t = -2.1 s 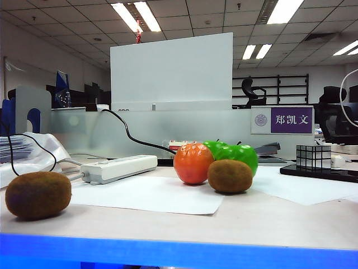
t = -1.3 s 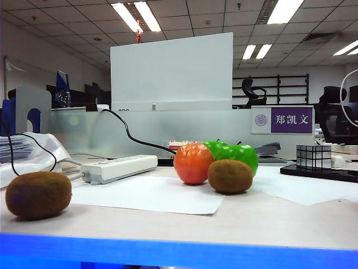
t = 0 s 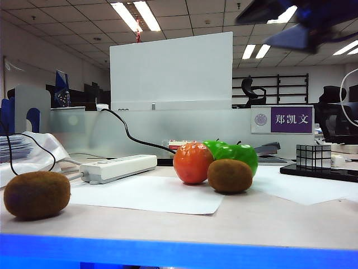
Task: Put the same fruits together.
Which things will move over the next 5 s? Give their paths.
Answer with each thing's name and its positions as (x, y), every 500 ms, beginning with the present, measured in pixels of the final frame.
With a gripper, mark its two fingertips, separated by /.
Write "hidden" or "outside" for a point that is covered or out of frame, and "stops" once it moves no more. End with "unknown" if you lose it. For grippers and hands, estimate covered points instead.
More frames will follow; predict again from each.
green apple: (237, 164) (237, 164) (237, 164) (237, 164) (237, 164) (236, 164) (232, 162) (230, 161) (228, 149) (235, 127) (247, 141)
red tomato: (194, 164) (194, 164) (194, 164) (194, 164) (194, 164) (193, 164) (188, 163) (170, 165) (137, 170) (130, 176) (164, 175)
robot's left gripper: outside outside (20, 59)/(50, 46) (39, 60)/(64, 49) (45, 56)/(59, 49) (51, 53)/(53, 52) (50, 53)/(53, 52) (50, 53)/(53, 52) (50, 53)/(53, 52) (50, 55)/(53, 53) (49, 58)/(52, 56)
robot's right gripper: (239, 20)/(269, 42) (237, 74)/(267, 81) (242, 115)/(271, 122) (228, 132)/(256, 140) (221, 133)/(248, 140) (225, 144)/(253, 151) (221, 158)/(248, 164) (222, 157)/(244, 163) (219, 145)/(241, 150) (231, 119)/(253, 122) (238, 134)/(259, 136)

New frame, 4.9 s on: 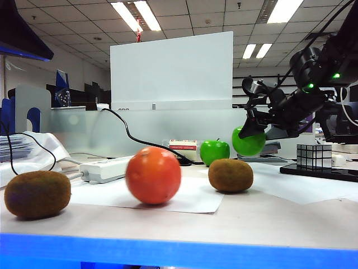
green apple: (249, 141) (243, 144) (242, 154) stops
red tomato: (153, 175) (188, 173) (194, 174) (194, 174) (188, 173) (190, 173) (194, 173) (196, 172) (198, 172) (198, 171) (203, 170)
robot's left gripper: (49, 58)/(52, 56) (48, 59)/(52, 57) (48, 59)/(52, 57) (50, 57)/(54, 55) (80, 85)/(88, 75) (121, 124)/(142, 116) (165, 137)/(185, 133) (176, 153)/(201, 156) (179, 154)/(206, 162) (183, 156)/(212, 166) (192, 174)/(216, 183)
robot's right gripper: (241, 135)/(262, 137) (236, 141)/(257, 143) (234, 148)/(255, 151) (232, 146)/(257, 150) (245, 108)/(271, 113) (242, 75)/(266, 83) (243, 14)/(266, 31) (287, 6)/(316, 31) outside outside outside

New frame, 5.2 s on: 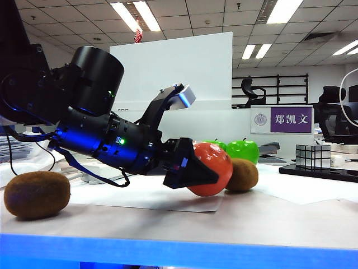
red tomato: (206, 169) (286, 149) (312, 161) (338, 173) (330, 175) (312, 177) (301, 175) stops
brown kiwi: (238, 175) (238, 175) (238, 175) (238, 175) (238, 175) (238, 175) (238, 175) (233, 176) (224, 177) (212, 177) (164, 160)
robot's left gripper: (193, 171)/(216, 179) (262, 150)/(292, 156) (287, 162)/(320, 170) (316, 173)/(352, 182) (304, 171)/(353, 184) (294, 146)/(342, 155) (270, 51)/(314, 45) (161, 107)/(183, 113) (117, 58)/(137, 56) (111, 52)/(131, 51) (95, 31)/(116, 29)
robot's right gripper: outside outside outside outside outside outside outside (246, 115)/(275, 136) (224, 161)/(252, 172) (207, 176)/(227, 181) (158, 163)/(178, 170)

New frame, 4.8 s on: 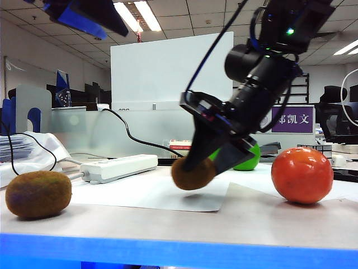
brown kiwi: (194, 173) (134, 146) (111, 183) (109, 189) (120, 187) stops
robot's left gripper: (106, 36)/(126, 33) (80, 46)/(99, 41) (39, 47)/(58, 42) (24, 48)/(42, 43) (26, 47)/(43, 43) (23, 41)/(39, 31) outside outside outside outside outside
robot's right gripper: (186, 171)/(205, 178) (122, 140)/(145, 149) (100, 179)/(126, 187) (94, 178)/(131, 186) (104, 132)/(139, 146) (172, 37)/(194, 51) outside outside stops

